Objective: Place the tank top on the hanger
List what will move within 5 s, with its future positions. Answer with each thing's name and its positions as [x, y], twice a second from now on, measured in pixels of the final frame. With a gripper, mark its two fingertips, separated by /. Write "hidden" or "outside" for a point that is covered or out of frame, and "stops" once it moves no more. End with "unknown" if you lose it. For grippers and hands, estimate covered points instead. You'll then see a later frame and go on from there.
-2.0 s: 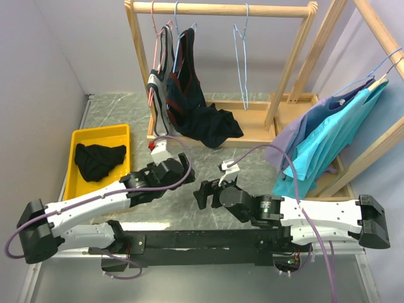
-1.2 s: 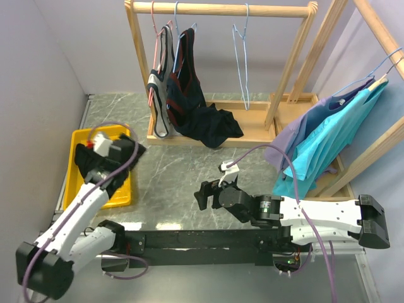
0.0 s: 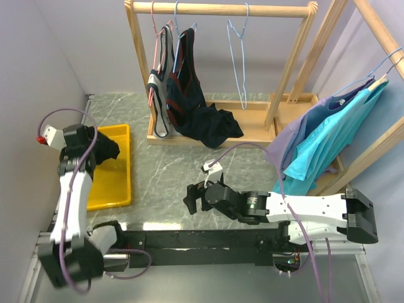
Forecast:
black tank top: [98, 148] [117, 137] [161, 158] [191, 206] [198, 217] [196, 213] [196, 207] [201, 206] stops
robot's left gripper: [88, 145]/[89, 144] [108, 129]/[109, 129] [157, 148]/[158, 148] [186, 202]/[198, 207] [179, 179]/[189, 178] [185, 184]/[195, 183] [149, 149]/[159, 142] [153, 159]/[160, 155] [181, 214]/[188, 214] [186, 225]/[195, 225] [196, 224]/[197, 224]
robot's right gripper: [185, 199]/[204, 190] [195, 177]/[217, 170] [214, 167]/[237, 163] [219, 173]/[241, 172] [213, 179]/[227, 179] [211, 180]/[211, 180] [180, 138]/[180, 138] [212, 195]/[218, 193] [212, 195]/[223, 192] [202, 196]/[212, 193] [209, 193]/[209, 193]

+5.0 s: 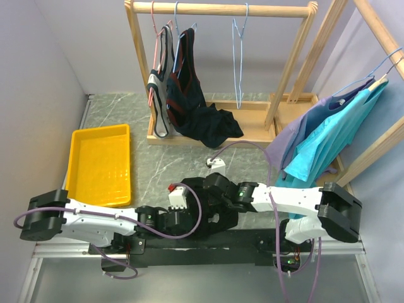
black tank top: [202, 206] [199, 192] [195, 133] [205, 147] [196, 179] stops
robot's left gripper: [196, 224]/[196, 224] [176, 173]/[176, 173] [147, 79]/[147, 79] [167, 117]/[167, 117] [175, 175]/[187, 178] [194, 111]/[210, 113] [176, 113]/[191, 115] [169, 121]/[184, 123] [167, 124]/[182, 126] [165, 126]/[180, 128] [166, 129]/[181, 131]
robot's right gripper: [209, 193]/[209, 193] [212, 157]/[212, 157] [256, 90]/[256, 90] [250, 121]/[250, 121] [224, 185]/[238, 184] [217, 171]/[233, 169] [199, 139]/[218, 136] [219, 88]/[238, 88] [235, 64]/[248, 64] [230, 66]/[242, 67] [237, 67]/[252, 67]

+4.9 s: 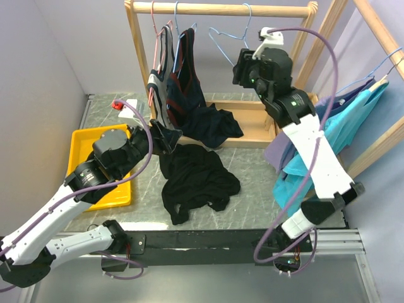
light blue wire hanger: [243, 57] [242, 56] [245, 56] [250, 53] [245, 64] [255, 109] [229, 181] [227, 186] [224, 190] [223, 198] [219, 206]
robot's left gripper: [166, 129]/[181, 131] [166, 129]/[181, 132] [163, 130]/[179, 132] [164, 132]/[179, 135] [167, 144]/[181, 146] [170, 172]/[182, 171] [173, 214]/[183, 212] [164, 208]/[174, 204] [165, 209]/[173, 206] [167, 209]/[167, 209] [165, 199]/[165, 199]
robot's right gripper: [235, 68]/[250, 69] [250, 57]/[269, 58] [240, 68]/[248, 69] [250, 56]/[250, 56] [242, 74]/[242, 74] [254, 123]/[254, 123] [235, 189]/[235, 189] [234, 199]/[234, 199] [233, 200]/[233, 200] [233, 206]/[233, 206] [230, 213]/[230, 213]

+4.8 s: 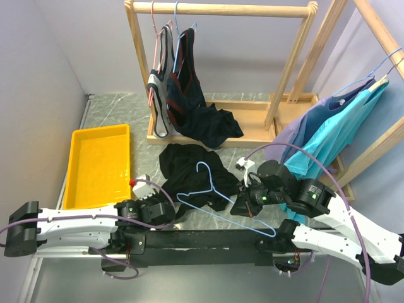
light blue wire hanger: [220, 206] [219, 207] [210, 203] [203, 198] [196, 194] [192, 194] [192, 194] [192, 192] [190, 191] stops
robot's left gripper: [165, 202]/[165, 202] [165, 193]/[165, 193] [169, 182]/[169, 182] [175, 181]/[177, 181] [175, 182]/[184, 183] [186, 179]/[197, 182] [189, 174]/[198, 177] [191, 172]/[191, 172] [187, 172]/[188, 173] [186, 172]/[186, 172] [184, 171]/[184, 171]
robot's right gripper: [231, 212]/[231, 212] [229, 215]/[229, 215] [219, 211]/[219, 211] [210, 204]/[210, 204] [204, 202]/[204, 202] [201, 204]/[201, 204] [200, 204]/[200, 204] [199, 202]/[204, 198] [214, 190]/[224, 188] [220, 195]/[227, 194] [224, 197]/[224, 197]

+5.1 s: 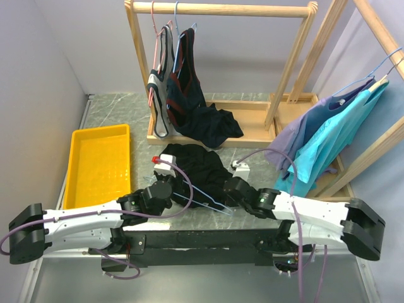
black tank top: [196, 177] [197, 176] [198, 175] [198, 174] [198, 173] [199, 171] [195, 161] [189, 151] [195, 153] [198, 156] [209, 152]
light blue wire hanger: [187, 189] [181, 184] [179, 182] [179, 180] [186, 174] [192, 164] [187, 142] [190, 125] [199, 129] [206, 132] [229, 131]
robot's left gripper: [182, 170]/[183, 170] [175, 165]/[176, 165] [173, 164]/[174, 164] [173, 162]/[173, 162] [180, 157]/[181, 157] [187, 148]/[188, 148] [182, 115]/[182, 115] [199, 99]/[200, 99] [215, 107]/[216, 108] [220, 111]/[220, 112] [209, 98]/[239, 118]
robot's right gripper: [225, 195]/[225, 195] [231, 195]/[231, 195] [234, 193]/[234, 193] [233, 191]/[233, 191] [218, 178]/[218, 178] [214, 170]/[219, 169] [215, 156]/[222, 150] [230, 134]/[240, 126] [222, 147]/[232, 138] [220, 148]/[220, 148] [236, 150]/[236, 150]

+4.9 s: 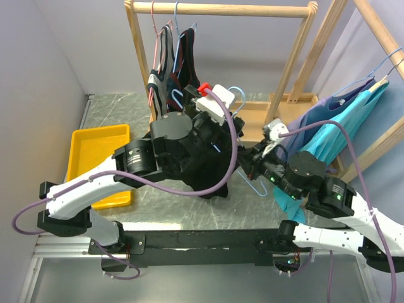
black tank top: [207, 153] [225, 145] [253, 144] [251, 142] [247, 122] [246, 115] stops
light blue wire hanger: [223, 134] [263, 113] [261, 104] [254, 94] [256, 65] [256, 54] [257, 57] [255, 59] [252, 60] stops
robot's left gripper: [212, 99]/[240, 119] [157, 82]/[188, 96] [177, 109]/[203, 123] [184, 138]/[207, 150] [183, 142]/[206, 154] [185, 143]/[207, 156] [185, 146]/[207, 159] [185, 148]/[207, 161] [179, 147]/[202, 159] [177, 150]/[200, 161] [175, 150]/[198, 161]
robot's right gripper: [233, 151]/[233, 151] [275, 127]/[275, 127] [282, 111]/[282, 111] [253, 111]/[253, 111] [257, 69]/[257, 69] [254, 60]/[254, 60] [253, 66]/[253, 66] [252, 74]/[260, 75] [248, 105]/[261, 106] [226, 157]/[247, 157] [237, 154]/[256, 157]

